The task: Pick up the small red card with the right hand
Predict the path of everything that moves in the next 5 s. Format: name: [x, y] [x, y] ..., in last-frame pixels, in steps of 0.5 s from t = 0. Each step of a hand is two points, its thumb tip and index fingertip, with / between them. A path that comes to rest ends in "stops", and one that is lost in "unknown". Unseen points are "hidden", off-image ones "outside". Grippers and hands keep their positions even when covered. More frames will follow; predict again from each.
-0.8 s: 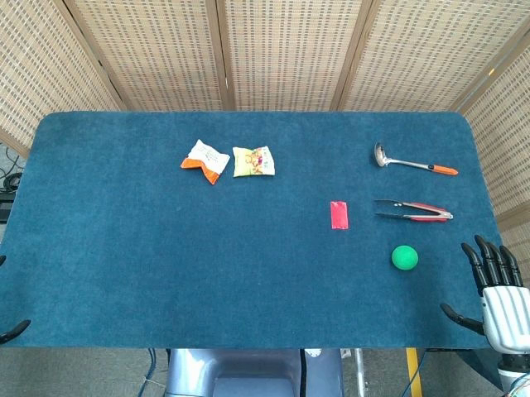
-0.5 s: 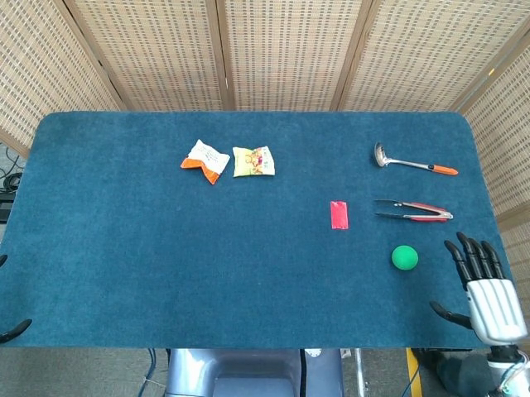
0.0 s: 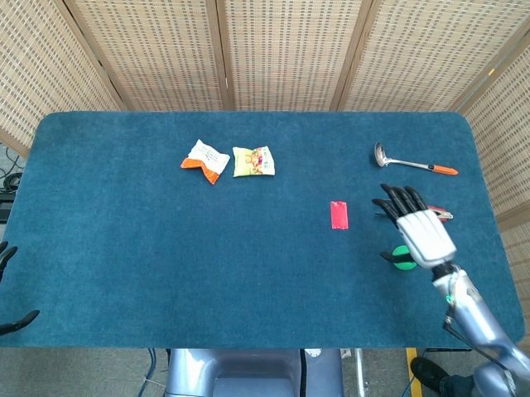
left robot hand: [38, 312]/[17, 247] [39, 299]/[15, 237] [40, 297]/[16, 235] [40, 295]/[17, 233] [40, 294]/[17, 232] [41, 295]/[18, 233] [41, 297]/[20, 235] [41, 297]/[20, 235] [43, 297]/[21, 235] stops
right robot hand: [381, 254]/[373, 200] [349, 237]/[338, 198] [343, 235]/[331, 198] [338, 232]/[326, 197] [341, 226]/[330, 192] [340, 220]/[330, 189] [343, 228]/[333, 200] [347, 229]/[338, 203] [345, 225]/[338, 202] [344, 221]/[339, 203] [343, 218]/[340, 204]

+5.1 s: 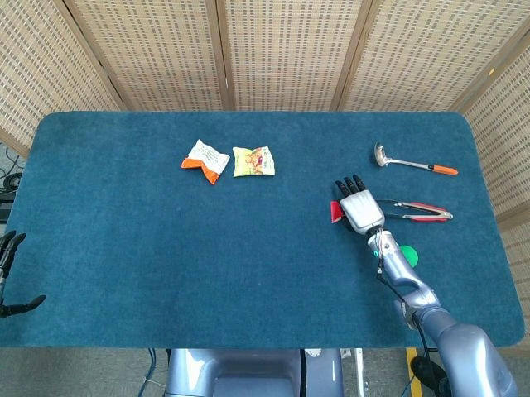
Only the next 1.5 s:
small red card: [339, 211] [346, 177] [368, 195] [404, 251]
left robot hand: [45, 296]/[25, 234] [45, 296]/[25, 235] [43, 299]/[23, 237] [36, 306]/[17, 242]
right robot hand: [343, 218]/[340, 204] [351, 175]/[353, 158] [374, 193]/[381, 137] [412, 253]/[431, 193]

